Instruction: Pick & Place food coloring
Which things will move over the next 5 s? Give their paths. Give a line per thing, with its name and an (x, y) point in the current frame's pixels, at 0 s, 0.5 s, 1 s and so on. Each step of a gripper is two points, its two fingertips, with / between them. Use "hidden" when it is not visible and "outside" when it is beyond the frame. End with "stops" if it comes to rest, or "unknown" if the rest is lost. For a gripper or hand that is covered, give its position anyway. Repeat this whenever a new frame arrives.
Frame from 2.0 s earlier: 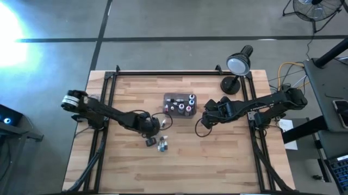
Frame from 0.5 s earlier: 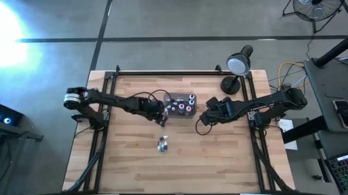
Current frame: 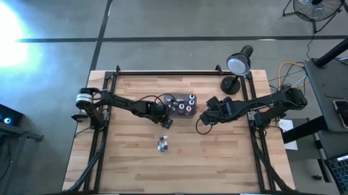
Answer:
food coloring bottle with dark cap: hidden (159, 125) (152, 125) (152, 128) hidden hidden hidden hidden hidden hidden (169, 105)
robot's left gripper: (164, 120)/(169, 123) (163, 120)/(165, 121) (162, 116)/(162, 116) (159, 123)/(160, 125) (158, 122)/(159, 126) (156, 125)/(157, 128) (157, 125)/(158, 129) (154, 126)/(154, 126) (174, 101)/(175, 102) (170, 98)/(172, 103) (156, 124)/(157, 130)

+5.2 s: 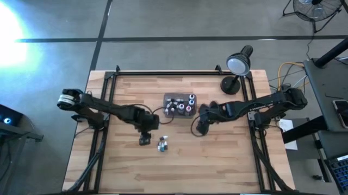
food coloring bottle with dark cap: (164, 138) (164, 138) (164, 138) hidden hidden hidden hidden hidden (175, 104) stops
robot's left gripper: (153, 130)/(153, 136) (142, 128)/(142, 134) (139, 124)/(140, 130) (141, 122)/(143, 128) (141, 121)/(143, 126) (142, 119)/(144, 124) (143, 118)/(145, 124) (149, 125)/(150, 130) (153, 139)/(156, 142) (157, 140)/(161, 142) (158, 146)/(162, 148)
robot's right gripper: (199, 120)/(202, 115) (176, 141)/(178, 134) (169, 140)/(168, 133) (166, 142)/(165, 134) (167, 141)/(167, 135) (165, 140)/(165, 137) (172, 113)/(173, 110) (174, 104)/(179, 99) (197, 128)/(205, 125) (206, 133)/(213, 129) (215, 139)/(222, 135)

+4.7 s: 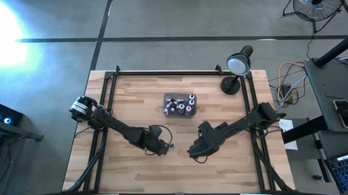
food coloring bottle with gray cap: hidden hidden (159, 146) (159, 146) hidden (166, 118) (172, 102) (171, 106) (171, 109) stops
robot's left gripper: (160, 142)/(164, 144) (157, 148)/(161, 150) (157, 148)/(161, 150) (158, 147)/(160, 148) (162, 140)/(162, 140) (163, 115)/(163, 115) (165, 99)/(169, 101) (157, 135)/(158, 141) (145, 146)/(148, 151) (142, 144)/(146, 148) (135, 139)/(139, 142)
robot's right gripper: (209, 136)/(216, 131) (217, 139)/(224, 135) (217, 139)/(224, 135) (217, 140)/(224, 136) (216, 139)/(224, 136) (214, 131)/(222, 129) (214, 132)/(222, 130) (188, 151)/(190, 142) (174, 154)/(172, 146) (169, 153)/(167, 145) (168, 149)/(167, 144)

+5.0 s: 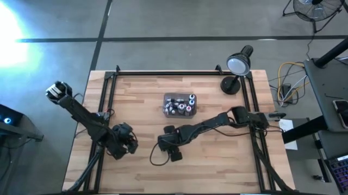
food coloring bottle with blue cap: hidden (163, 147) (163, 147) (163, 147) (163, 147) hidden hidden hidden hidden hidden (170, 107)
robot's left gripper: (135, 139)/(139, 142) (134, 137)/(138, 140) (137, 136)/(140, 138) (141, 135)/(144, 138) (152, 140)/(155, 141) (159, 142)/(164, 144) (163, 146)/(167, 147) (161, 143)/(163, 143) (168, 123)/(169, 123) (173, 94)/(176, 96) (164, 115)/(165, 120)
robot's right gripper: (168, 149)/(167, 144) (170, 143)/(169, 141) (172, 100)/(173, 97) (173, 105)/(177, 97) (194, 128)/(202, 123) (209, 136)/(218, 134) (217, 142)/(226, 139) (219, 142)/(227, 139) (218, 141)/(227, 139) (220, 144)/(228, 142) (210, 133)/(217, 129)

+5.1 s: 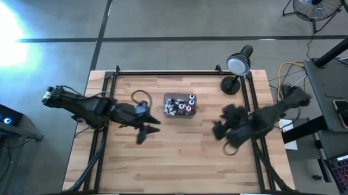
robot's left gripper: (159, 119)/(160, 125) (146, 128)/(143, 133) (144, 125)/(139, 129) (138, 113)/(135, 117) (139, 121)/(137, 124) (131, 131)/(127, 133) (130, 130)/(126, 133) (130, 130)/(126, 133) (131, 131)/(127, 133) (132, 131)/(128, 134) (137, 112)/(136, 117)
robot's right gripper: (212, 124)/(219, 119) (230, 109)/(230, 103) (210, 122)/(209, 116) (222, 118)/(219, 110) (220, 122)/(218, 114) (216, 128)/(215, 120) (220, 125)/(219, 118) (224, 122)/(222, 115) stops

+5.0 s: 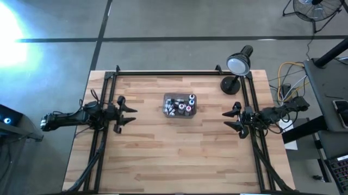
robot's right gripper: (224, 122)/(222, 115) (224, 122)/(222, 115) (222, 116)/(222, 109) (222, 107)/(223, 100) stops

